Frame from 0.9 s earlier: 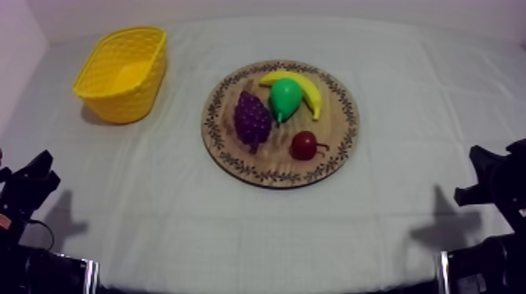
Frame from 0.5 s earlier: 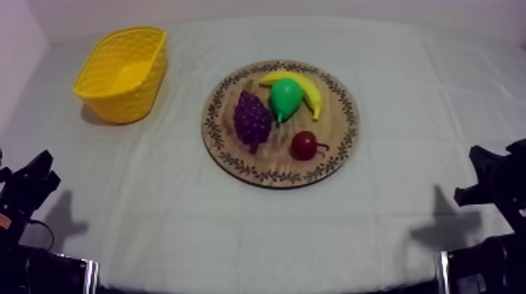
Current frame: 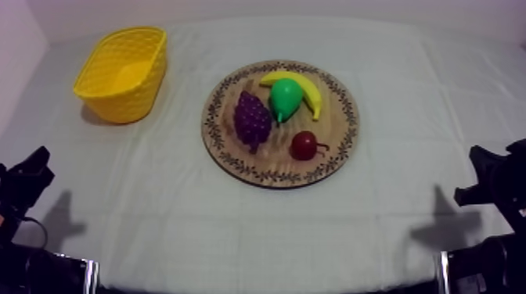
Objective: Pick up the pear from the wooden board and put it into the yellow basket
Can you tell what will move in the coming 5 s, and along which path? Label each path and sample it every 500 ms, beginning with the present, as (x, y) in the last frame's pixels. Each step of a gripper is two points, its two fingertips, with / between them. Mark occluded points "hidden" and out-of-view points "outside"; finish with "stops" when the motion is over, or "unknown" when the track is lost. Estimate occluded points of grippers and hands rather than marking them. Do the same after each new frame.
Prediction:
green pear: (285, 99) (285, 99) (285, 99) (285, 99) (285, 99) (285, 99) (285, 99) (284, 98) (283, 98) (238, 69) (164, 22)
robot's left gripper: (45, 154)/(45, 154) (16, 56)/(16, 56) outside (270, 10)/(274, 9) (264, 73)/(285, 75) (246, 78)/(305, 83) (249, 78)/(302, 86) (258, 84)/(307, 97) (263, 101)/(298, 112) (246, 63)/(280, 70) (145, 1)/outside

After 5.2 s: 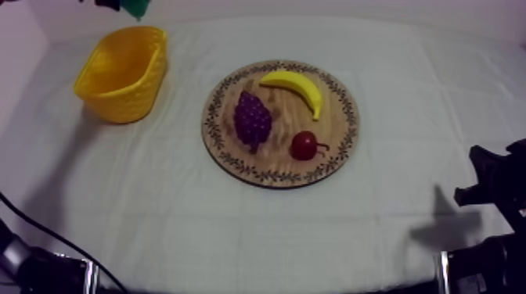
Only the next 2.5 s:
green pear: (135, 2) (126, 50) (129, 68) stops
robot's left gripper: (119, 16)/(153, 9) (115, 70)/(143, 63) (115, 76)/(148, 67) (125, 48)/(127, 48) (87, 61)/(87, 61) (53, 128)/(53, 128)

